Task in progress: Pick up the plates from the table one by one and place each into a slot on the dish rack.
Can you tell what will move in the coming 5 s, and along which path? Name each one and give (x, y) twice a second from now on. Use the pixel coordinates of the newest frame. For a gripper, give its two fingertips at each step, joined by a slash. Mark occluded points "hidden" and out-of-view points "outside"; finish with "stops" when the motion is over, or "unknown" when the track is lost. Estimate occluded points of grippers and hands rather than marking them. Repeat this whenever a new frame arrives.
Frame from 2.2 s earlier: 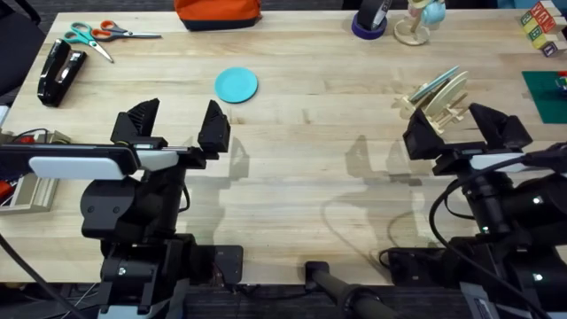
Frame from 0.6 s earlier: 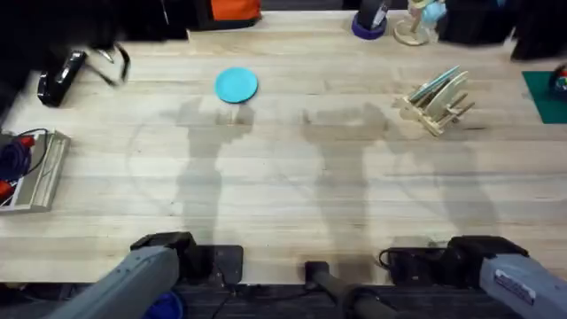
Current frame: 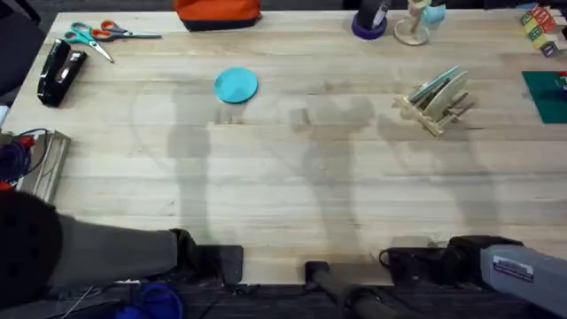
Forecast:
robot's left gripper: outside outside (190, 3)/(190, 3) (193, 22)/(193, 22) (204, 41)/(204, 41) (211, 57)/(211, 57) (217, 73)/(217, 73) (225, 86)/(225, 86) stops
robot's right gripper: outside/(490, 2) outside/(490, 2) outside/(490, 2) outside/(490, 2) outside/(490, 2) outside/(490, 2) outside/(490, 2) outside/(490, 2) outside (340, 15)/(376, 29) (297, 34)/(333, 60)

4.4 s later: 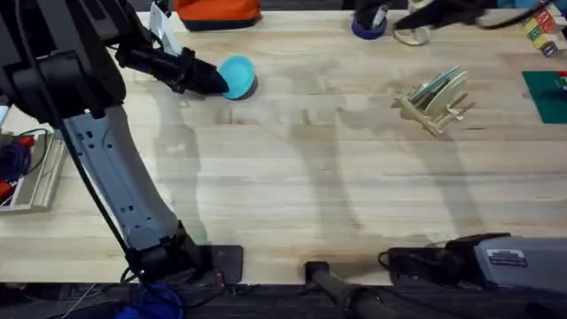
turquoise plate: (235, 77) (235, 77) (235, 77) (235, 77) (235, 77) (235, 77) (235, 76) (236, 75) (237, 73) (304, 42) (371, 12)
robot's left gripper: (226, 86)/(226, 86) (226, 86)/(226, 86) (226, 86)/(226, 86) (226, 86)/(226, 86) (226, 86)/(226, 86) (226, 86)/(226, 86) (226, 86)/(226, 86) (225, 86)/(225, 86) (202, 65)/(202, 65) (153, 23)/(153, 22) (132, 18)/(153, 12)
robot's right gripper: (359, 10)/(396, 24) (301, 33)/(338, 56) (292, 20)/(326, 53) (260, 43)/(295, 59) (242, 65)/(274, 74) (224, 70)/(256, 77) (239, 71)/(254, 75) (247, 71)/(248, 71) (250, 68)/(250, 68) (270, 62)/(271, 62) outside

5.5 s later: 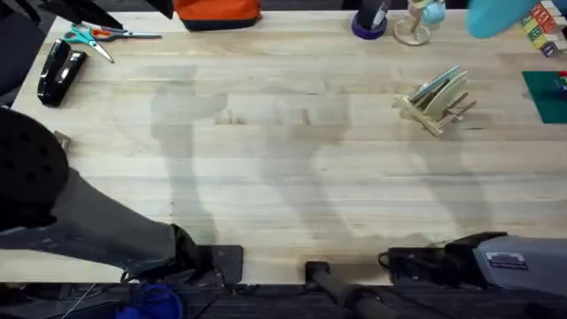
turquoise plate: (501, 4) (555, 4) (560, 2) (565, 45) (547, 57) (538, 60) (532, 63) (527, 65) (515, 73) (500, 81) (484, 87)
robot's right gripper: outside outside outside outside outside outside outside (560, 51)/(560, 51) (544, 61)/(544, 61) (527, 69)/(527, 69) (513, 70)/(514, 70)

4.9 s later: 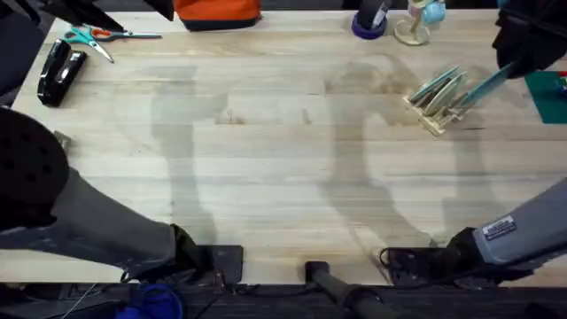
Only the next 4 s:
turquoise plate: (486, 86) (473, 93) (461, 99) (458, 101) stops
robot's right gripper: (515, 71)/(515, 71) (501, 76)/(501, 76) (484, 87)/(484, 87) (477, 85)/(490, 91) (472, 81)/(510, 96) (522, 29)/outside outside outside outside

